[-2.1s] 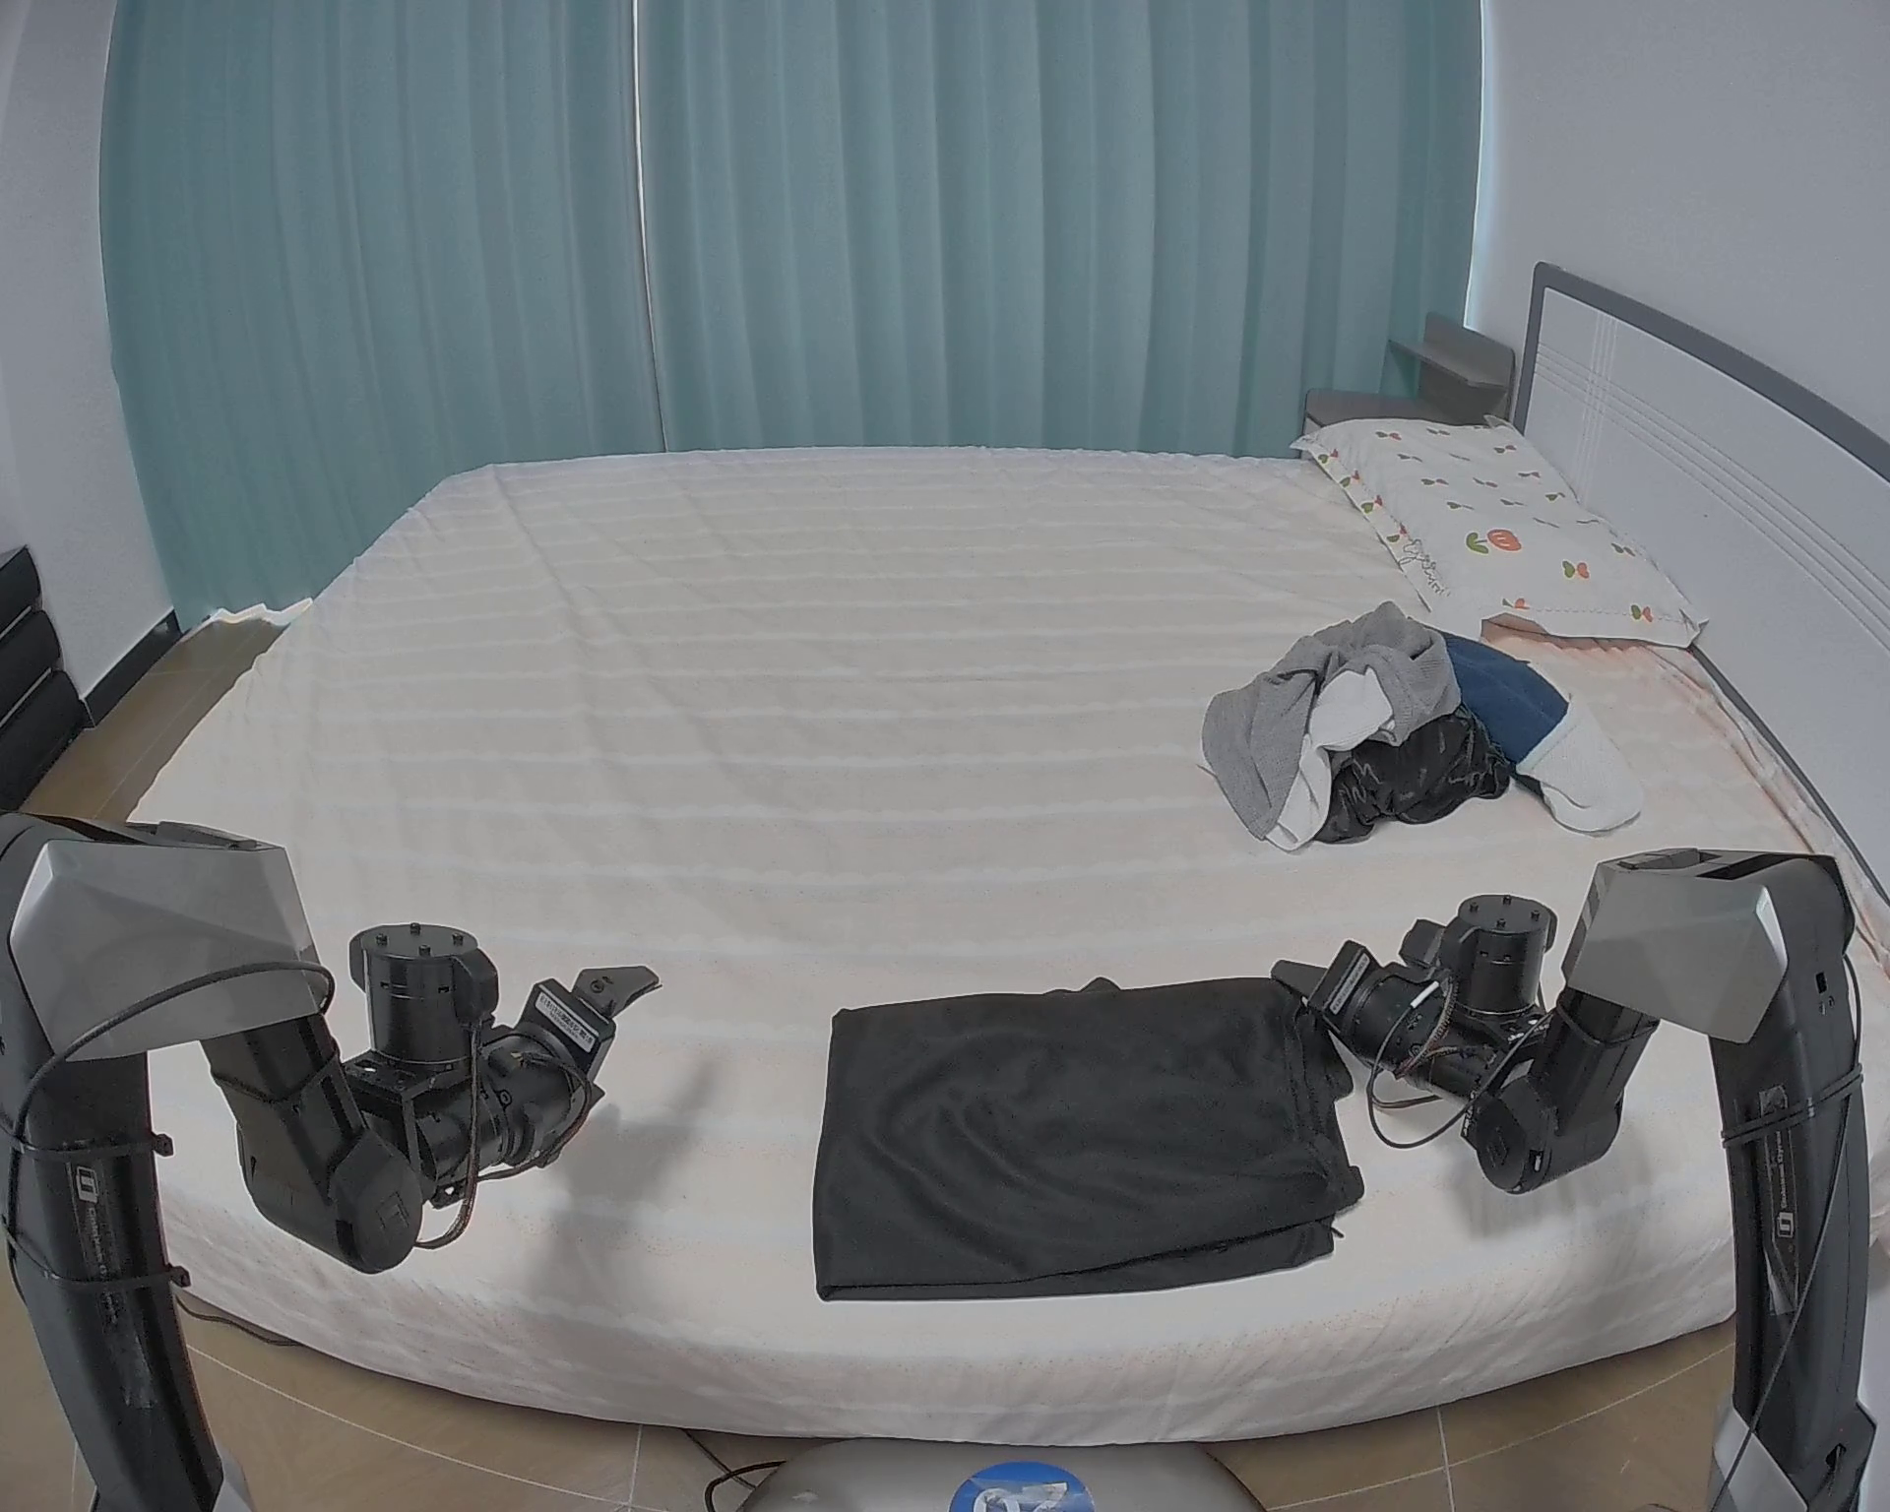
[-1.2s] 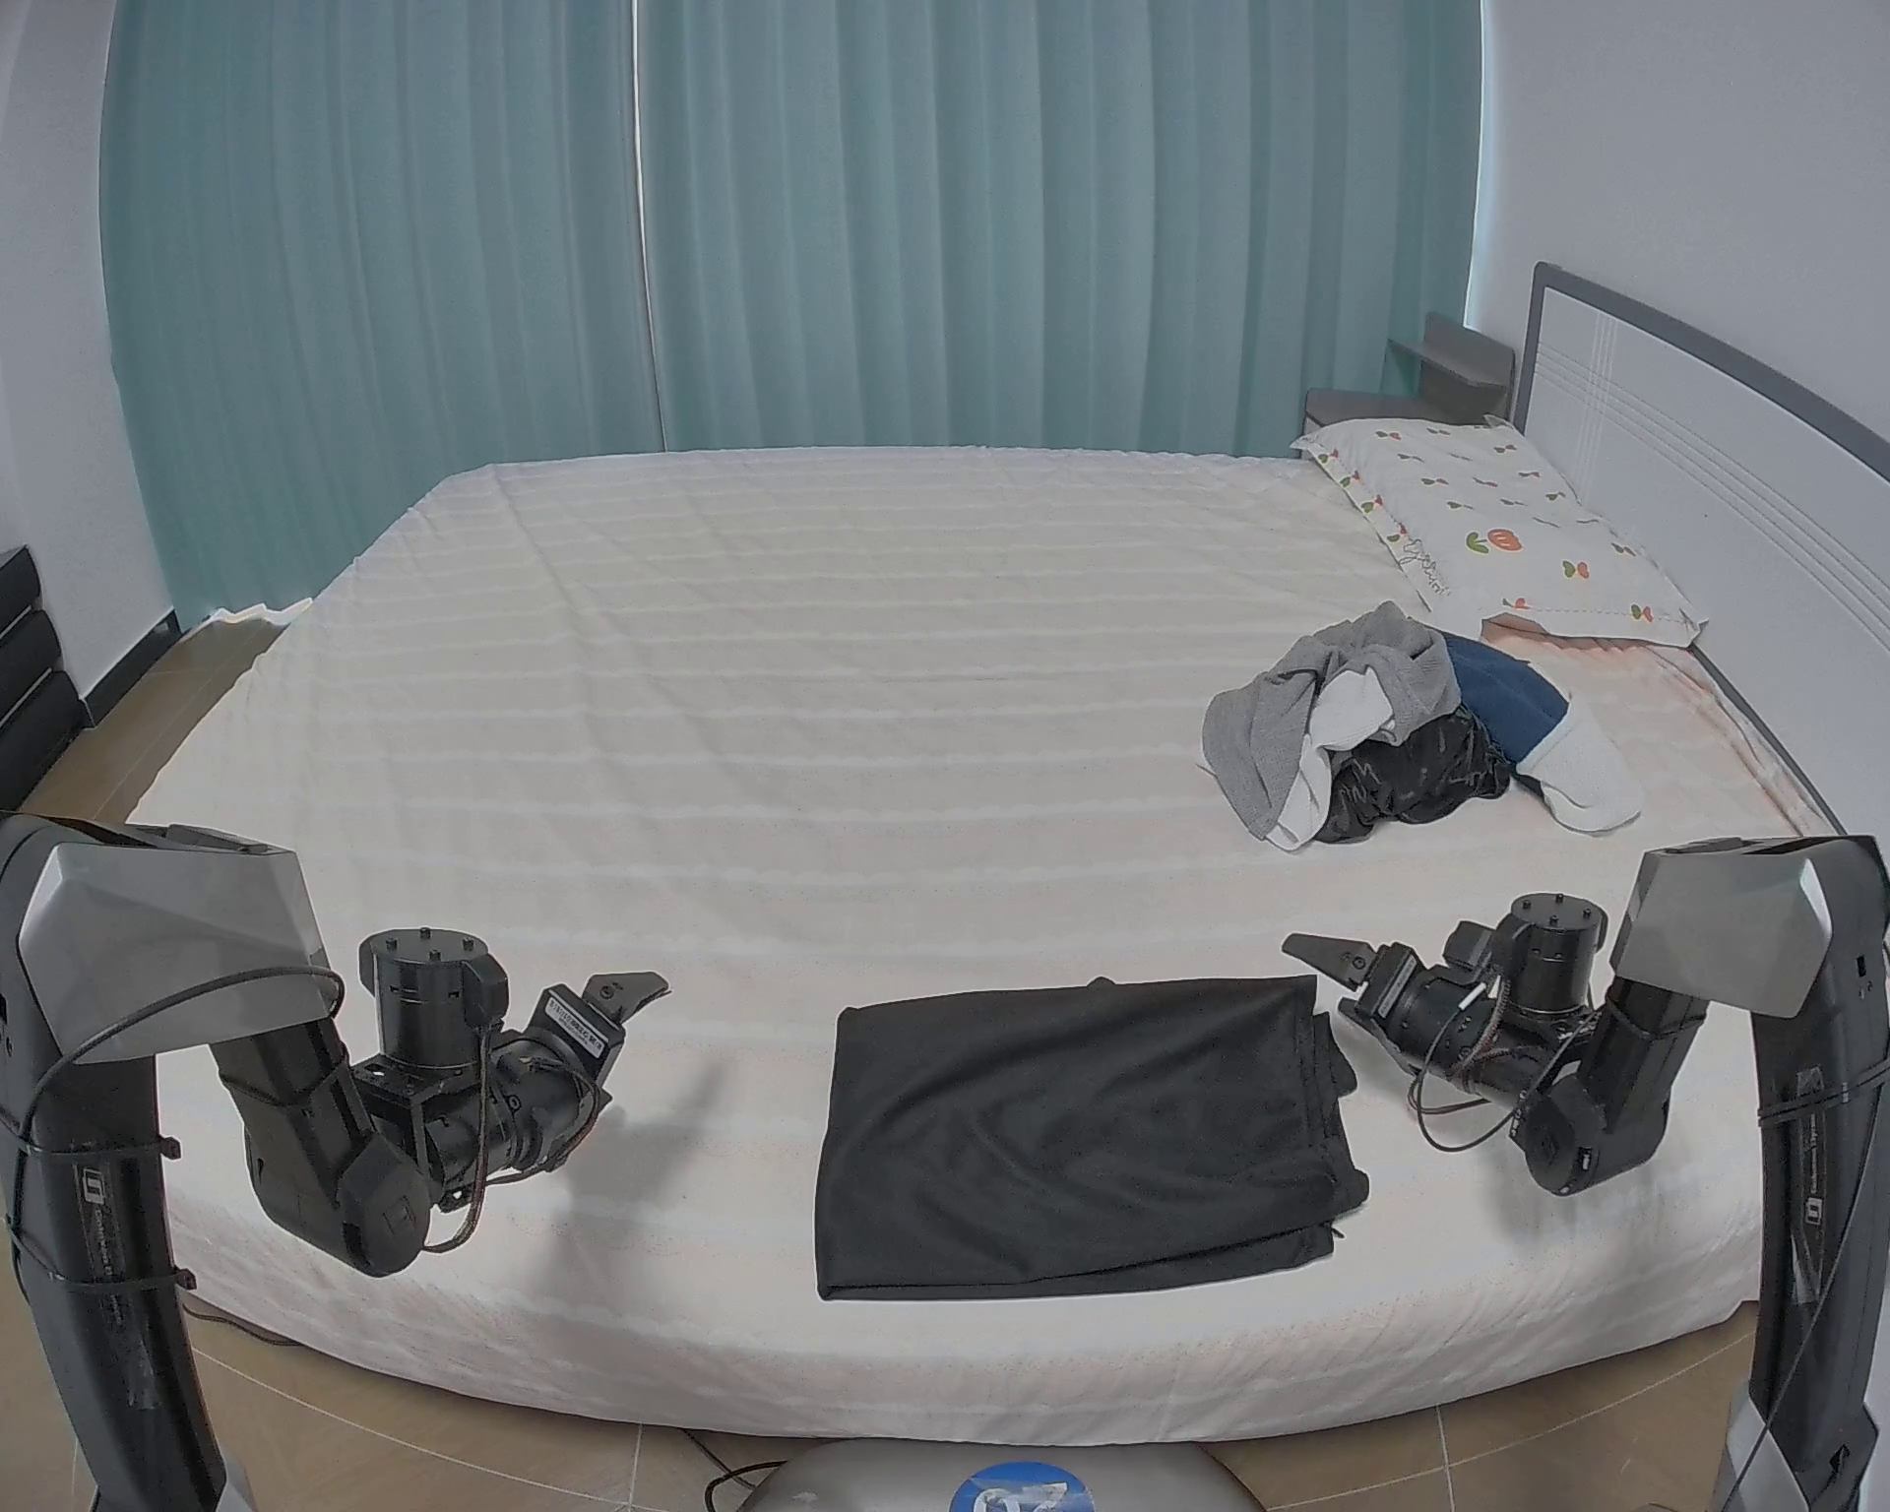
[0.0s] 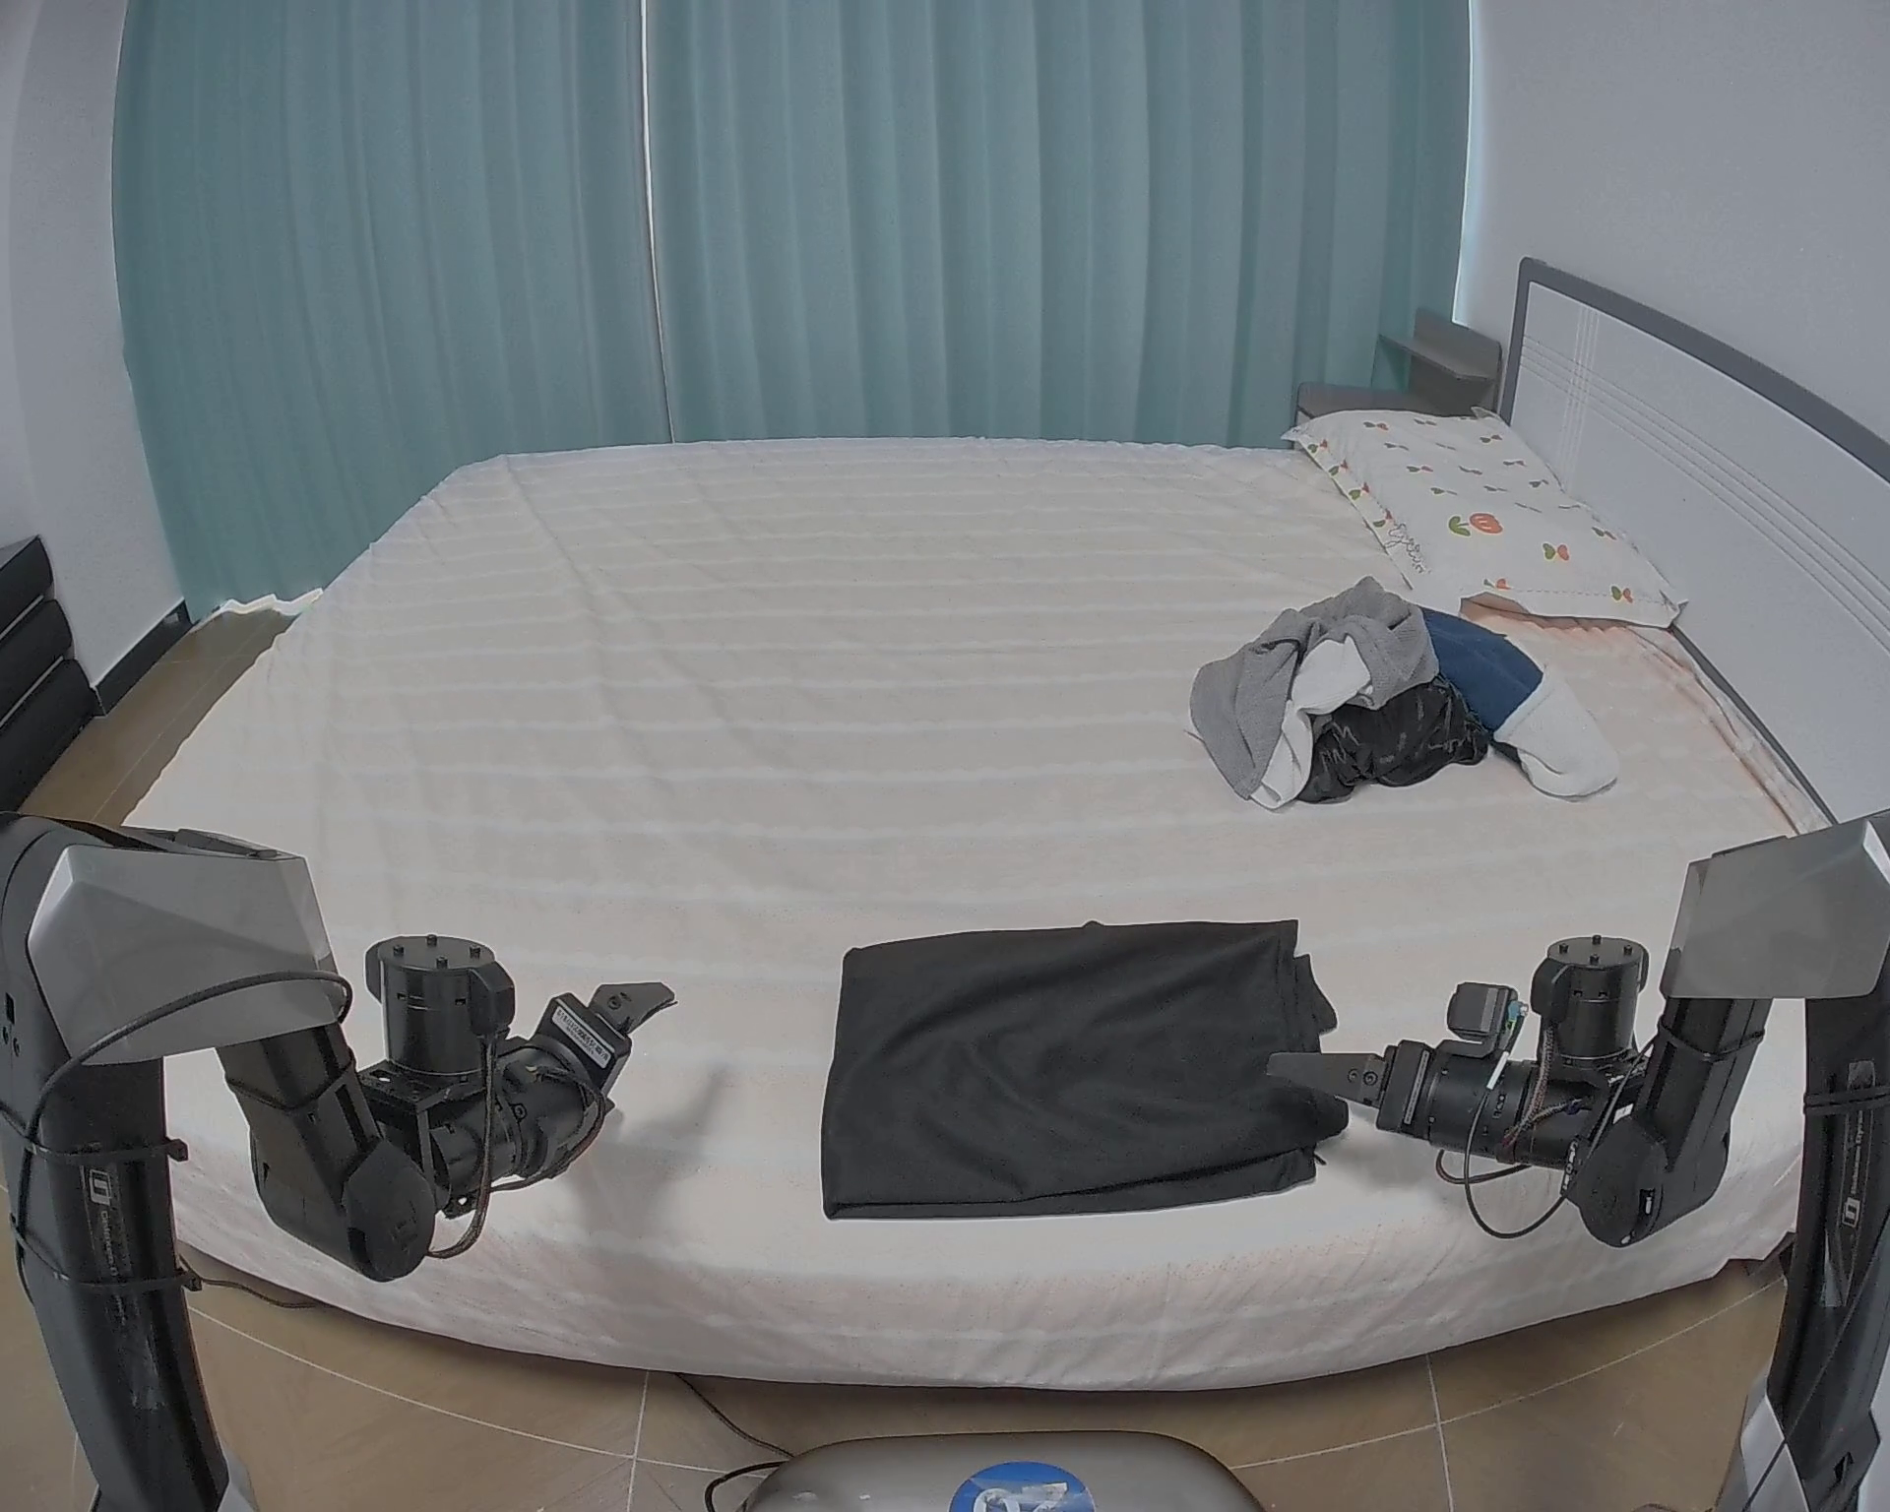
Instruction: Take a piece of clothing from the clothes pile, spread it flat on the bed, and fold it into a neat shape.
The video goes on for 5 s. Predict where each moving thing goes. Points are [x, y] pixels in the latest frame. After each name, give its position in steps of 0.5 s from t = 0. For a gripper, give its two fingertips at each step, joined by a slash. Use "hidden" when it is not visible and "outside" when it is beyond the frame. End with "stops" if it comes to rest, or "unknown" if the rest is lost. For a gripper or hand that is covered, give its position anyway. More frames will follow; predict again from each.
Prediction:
black folded garment: [1072, 1069] [1072, 1069] [1075, 1069] [1081, 1072] [1081, 1072] [1081, 1072] [1043, 1074] [994, 1082] [972, 1087] [972, 1115] [972, 1149]
robot's left gripper: [609, 1097]/[668, 994] [608, 1097]/[667, 995] [608, 1098]/[667, 996] [608, 1098]/[667, 995] [609, 1098]/[667, 995] [610, 1094]/[668, 991] [637, 1084]/[698, 981] [646, 1080]/[708, 978] [654, 1066]/[717, 965] [675, 1089]/[755, 1004] [701, 1124]/[789, 1047]
robot's right gripper: [1276, 1050]/[1335, 1073] [1320, 1102]/[1323, 1103] [1341, 1118]/[1344, 1118] [1351, 1137]/[1355, 1137] [1352, 1143]/[1357, 1142] [1345, 1065]/[1403, 1093] [1377, 975]/[1416, 1037] [1372, 983]/[1409, 1047] stops

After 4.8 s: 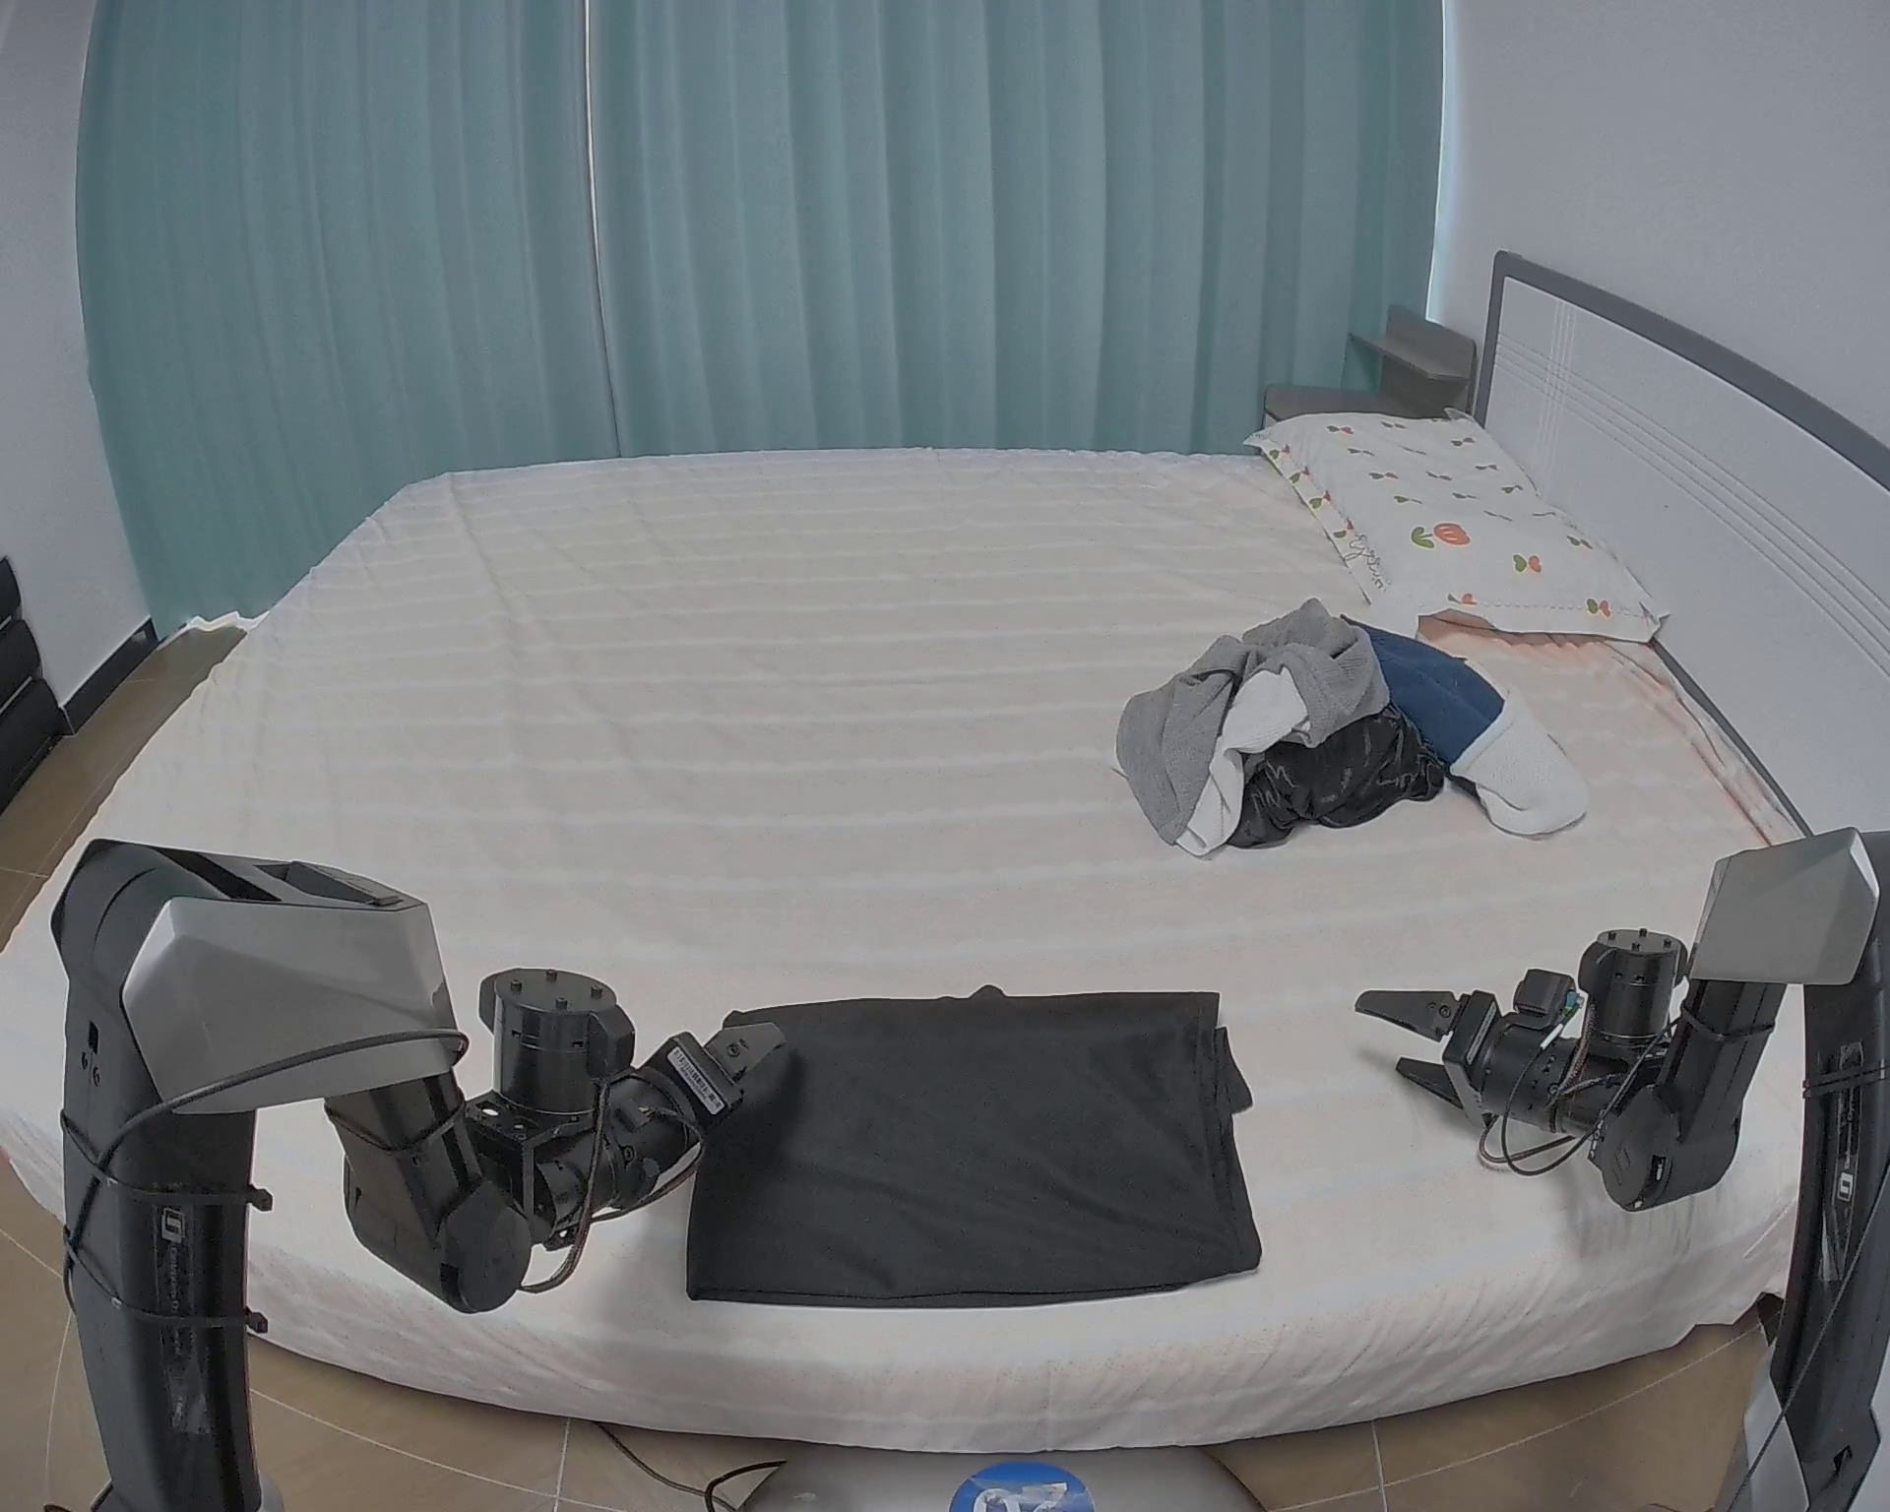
robot's left gripper: [688, 1113]/[775, 1035] [709, 1130]/[798, 1054] [738, 1116]/[745, 1110] [721, 1110]/[727, 1105] [708, 1105]/[714, 1099] [700, 1102]/[706, 1096] [692, 1100]/[698, 1094] [690, 1098]/[696, 1092] [687, 1101]/[694, 1096] [656, 1144]/[735, 1071] [610, 1097]/[690, 1010]

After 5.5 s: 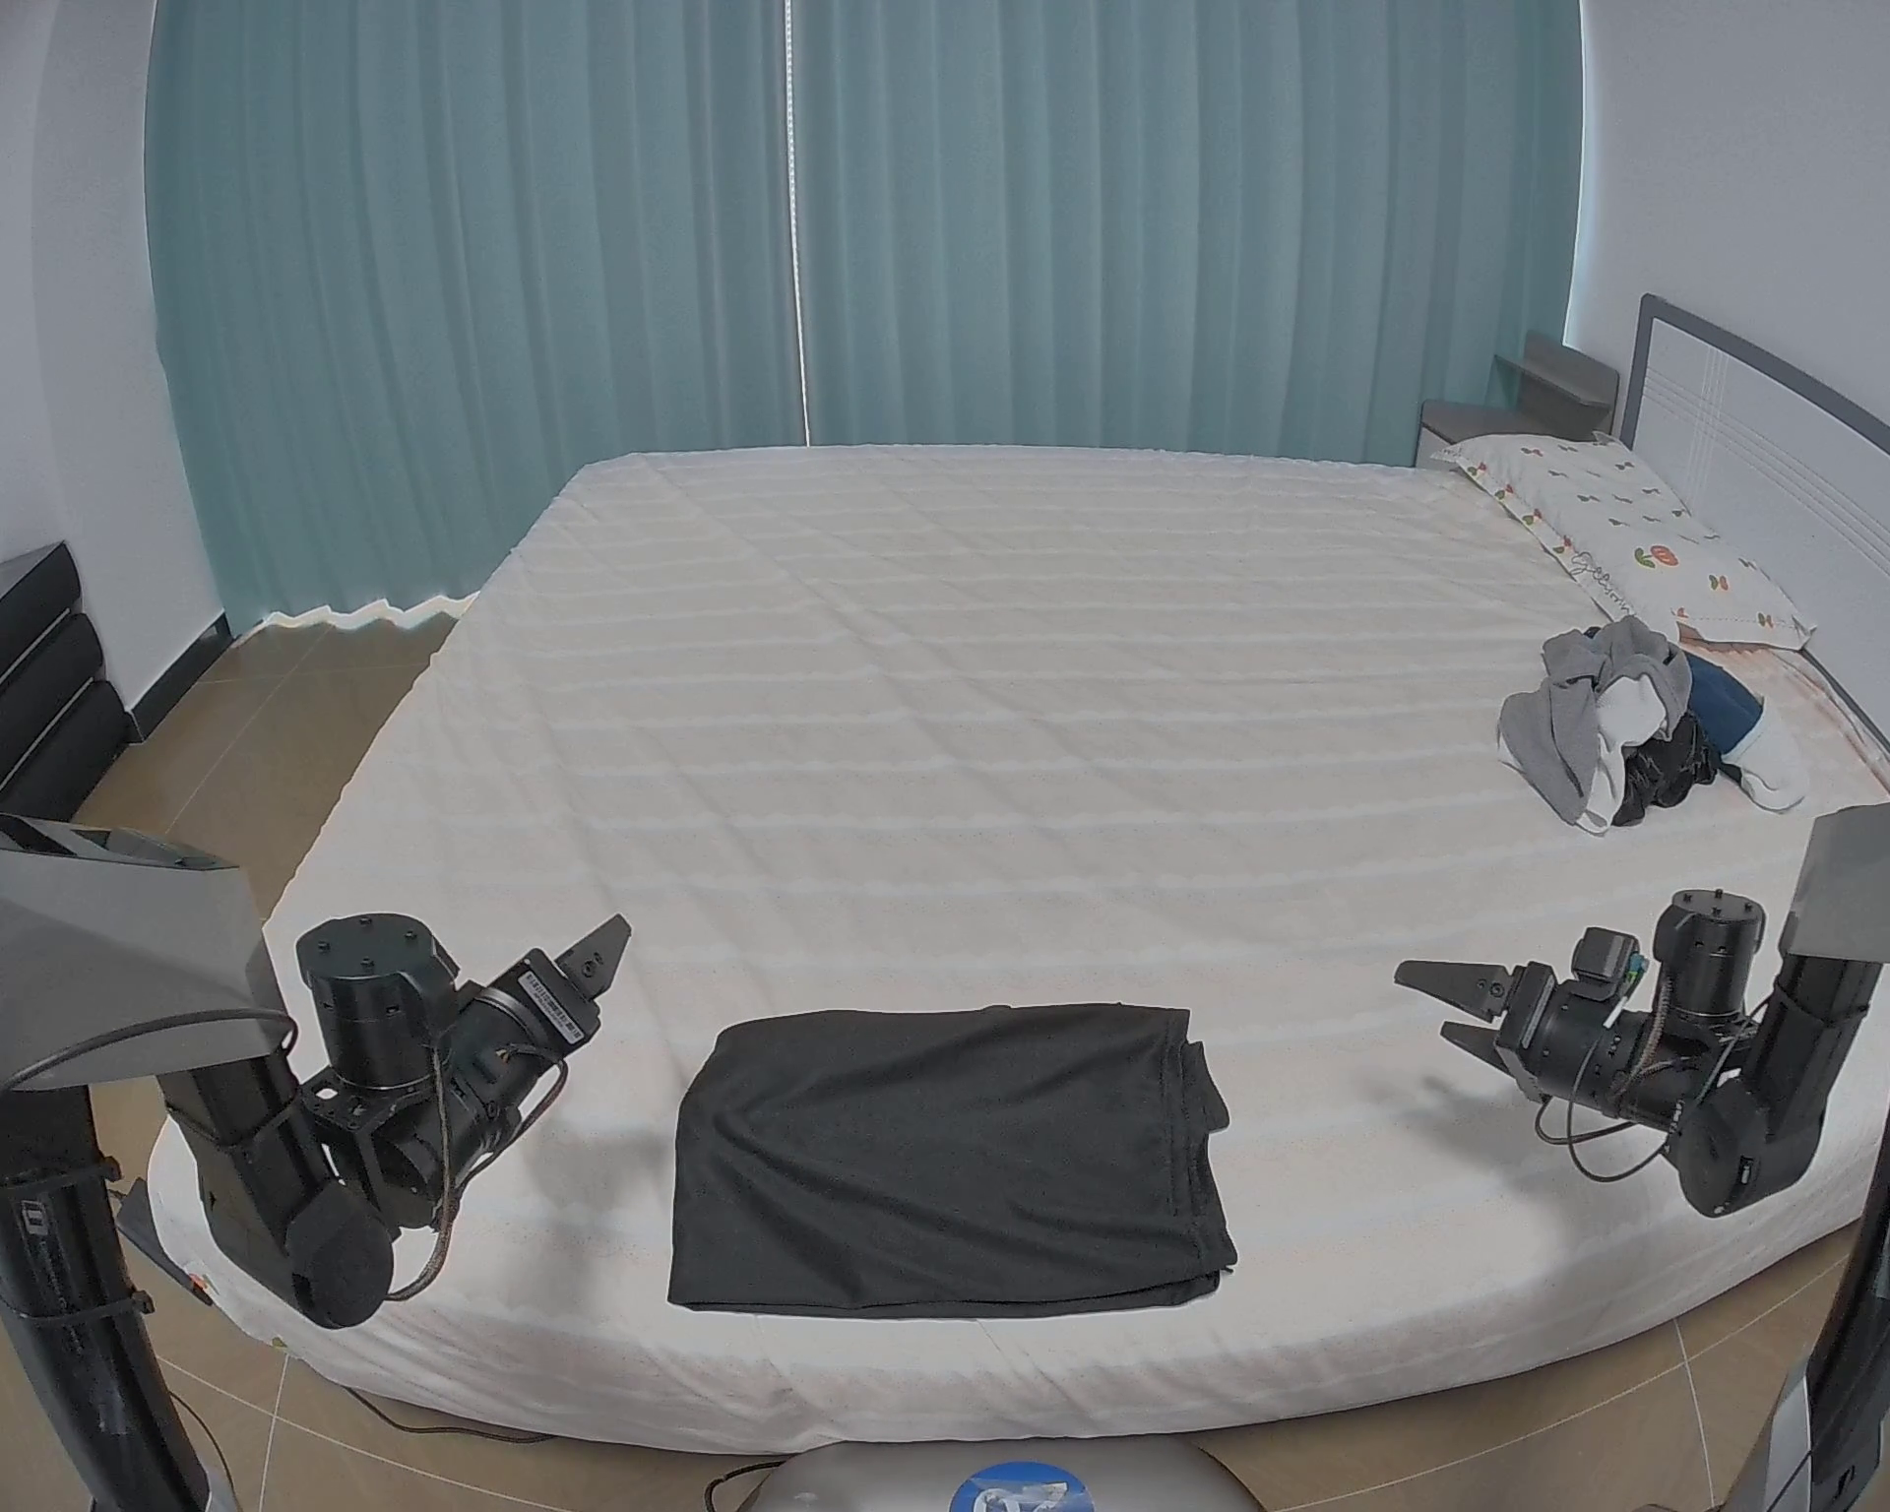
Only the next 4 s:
robot's left gripper: [516, 994]/[615, 923] [339, 933]/[454, 876] [177, 1032]/[298, 1006] [28, 1148]/[137, 1160] outside/[103, 1233] [21, 1219]/[146, 1268] [72, 1237]/[201, 1312] [77, 1254]/[202, 1314] [81, 1255]/[210, 1320]
robot's right gripper: [1412, 959]/[1455, 1016] [1534, 978]/[1575, 1006] [1635, 1144]/[1673, 1130] [1632, 1456]/[1690, 1354] [1710, 1393]/[1799, 1277] [1786, 1260]/[1888, 1186] [1776, 1270]/[1877, 1203] stops

